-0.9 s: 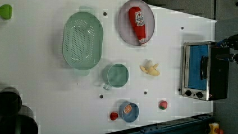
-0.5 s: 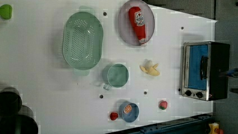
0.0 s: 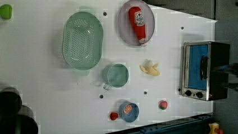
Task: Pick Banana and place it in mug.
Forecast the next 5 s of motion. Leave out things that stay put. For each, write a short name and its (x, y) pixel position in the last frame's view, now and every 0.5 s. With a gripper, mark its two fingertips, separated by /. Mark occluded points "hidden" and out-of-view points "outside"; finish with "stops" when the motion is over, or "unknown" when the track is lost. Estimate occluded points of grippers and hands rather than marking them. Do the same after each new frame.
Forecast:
peeled toy banana: (150, 69) (150, 69) (150, 69) (150, 69) (151, 70) (155, 73) (179, 75) (185, 77) (163, 80) (140, 80) (118, 80)
black robot gripper: (211, 69)/(221, 85) (171, 76)/(182, 84) (160, 73)/(171, 77) (152, 70)/(162, 72) (152, 71)/(158, 72) (156, 75)/(160, 76) (180, 77)/(184, 78) (186, 79)/(190, 81) (163, 82)/(167, 84) (139, 82)/(144, 83) (116, 81)/(120, 82)

